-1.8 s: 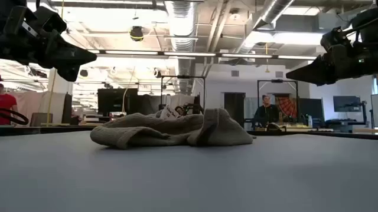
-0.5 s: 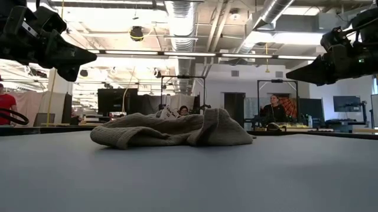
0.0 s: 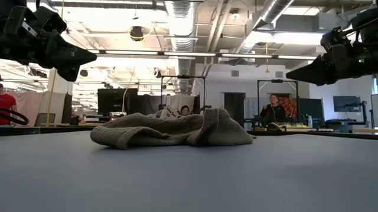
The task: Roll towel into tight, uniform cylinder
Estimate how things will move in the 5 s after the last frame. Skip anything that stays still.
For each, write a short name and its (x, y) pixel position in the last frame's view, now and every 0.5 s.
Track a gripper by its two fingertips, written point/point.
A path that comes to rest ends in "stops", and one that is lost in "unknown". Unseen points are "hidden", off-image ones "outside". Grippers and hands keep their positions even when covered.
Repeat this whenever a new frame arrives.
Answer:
left gripper: (97, 57)/(96, 58) (97, 57)/(96, 58) (98, 56)/(96, 58) (100, 55)/(98, 57) (108, 48)/(106, 50) (121, 54)/(120, 56) (142, 78)/(141, 79) (156, 95)/(162, 92) (163, 109)/(177, 102) (157, 106)/(176, 104) (165, 68)/(176, 66)
right gripper: (286, 76)/(286, 74) (286, 76)/(286, 74) (286, 76)/(286, 74) (286, 76)/(286, 74) (286, 76)/(286, 74) (286, 69)/(287, 67) (286, 52)/(287, 49) (282, 53)/(283, 51) (279, 54)/(280, 51) (283, 44)/(284, 41) (282, 46)/(283, 43)

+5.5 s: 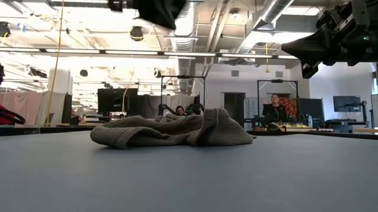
gray kitchen towel: (172, 130) (172, 130) (172, 130) (172, 130) (172, 130) (172, 130) (172, 130) (172, 130) (190, 93) (185, 74) (179, 85)
left gripper: (173, 29)/(175, 28) (172, 44)/(173, 42) (183, 105)/(185, 101) (187, 123)/(190, 119) (188, 126)/(192, 123) (190, 130)/(193, 127) (186, 131)/(188, 129) (187, 121)/(189, 120) (190, 42)/(192, 40) outside outside

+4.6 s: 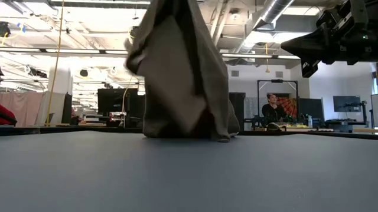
gray kitchen towel: (183, 72) (179, 89) (174, 106) (171, 116) (171, 116) (171, 116) (168, 117) (170, 108) (193, 104) (211, 113) (207, 125)
left gripper: outside outside outside (132, 93)/(135, 91) (132, 94)/(135, 93) (132, 95)/(135, 94) (132, 94)/(135, 92) (137, 71)/(140, 69) (139, 63)/(142, 61) (133, 85)/(137, 83) (127, 113)/(130, 111)
right gripper: (281, 46)/(282, 44) (280, 50)/(281, 47) (280, 54)/(281, 51) (273, 66)/(273, 62) (255, 88)/(255, 85) (243, 108)/(240, 105) (238, 126)/(236, 123) (237, 81)/(235, 78) (249, 49)/(247, 46) (246, 70)/(244, 67) (218, 103)/(216, 101)

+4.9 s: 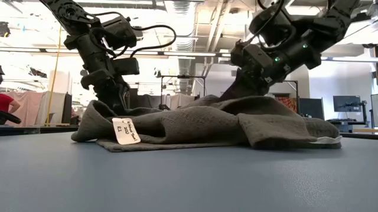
gray kitchen towel: (207, 125) (207, 125) (207, 125) (207, 125) (207, 125) (207, 125) (207, 125) (207, 125) (209, 122) (216, 99) (200, 108)
left gripper: (123, 117)/(126, 115) (142, 94)/(145, 92) (165, 73)/(168, 71) (205, 65)/(208, 62) (247, 84)/(252, 79) (272, 114)/(284, 100) (273, 111)/(288, 99) (264, 117)/(277, 110) (263, 102)/(269, 99) (233, 30)/(237, 28) (186, 55)/(189, 52)
right gripper: (218, 103)/(216, 101) (218, 103)/(216, 101) (218, 102)/(216, 99) (226, 94)/(223, 88) (261, 78)/(260, 67) (305, 89)/(301, 82) (317, 98)/(312, 93) (314, 98)/(309, 92) (313, 98)/(308, 91) (308, 95)/(303, 89) (283, 82)/(278, 76)

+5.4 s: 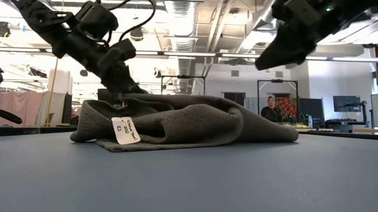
gray kitchen towel: (182, 122) (177, 127) (172, 128) (168, 128) (168, 128) (168, 128) (168, 128) (177, 126) (178, 129) stops
left gripper: (146, 97)/(149, 94) (94, 118)/(99, 116) (91, 101)/(96, 98) (96, 88)/(101, 85) (123, 97)/(131, 97) (119, 118)/(130, 116) (125, 121)/(129, 119) (136, 97)/(141, 95) (125, 51)/(134, 49) (135, 82)/(143, 79) (140, 110)/(148, 106)
right gripper: (259, 69)/(255, 64) (231, 112)/(225, 105) (229, 123)/(225, 118) (227, 132)/(224, 128) (227, 132)/(224, 128) (227, 132)/(224, 128) (227, 132)/(224, 128) (238, 125)/(234, 122) (258, 101)/(254, 97) (279, 117)/(275, 114) (297, 132)/(293, 129)

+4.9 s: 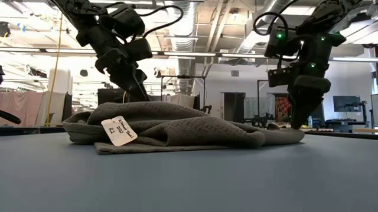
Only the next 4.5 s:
gray kitchen towel: (178, 129) (178, 129) (178, 128) (180, 128) (180, 128) (180, 128) (180, 127) (179, 125) (177, 120) (182, 95)
left gripper: (143, 107)/(151, 103) (129, 122)/(140, 120) (129, 122)/(133, 120) (136, 82)/(140, 79) (135, 78)/(141, 76) (128, 100)/(139, 97) (125, 116)/(138, 114) (140, 110)/(145, 107) (154, 85)/(159, 83) (151, 11)/(154, 9)
right gripper: (297, 130)/(292, 127) (299, 140)/(296, 138) (299, 140)/(297, 138) (292, 131)/(289, 130) (288, 127)/(285, 125) (286, 126)/(283, 124) (285, 125)/(282, 124) (285, 125)/(282, 124) (286, 125)/(283, 124) (284, 121)/(281, 119)

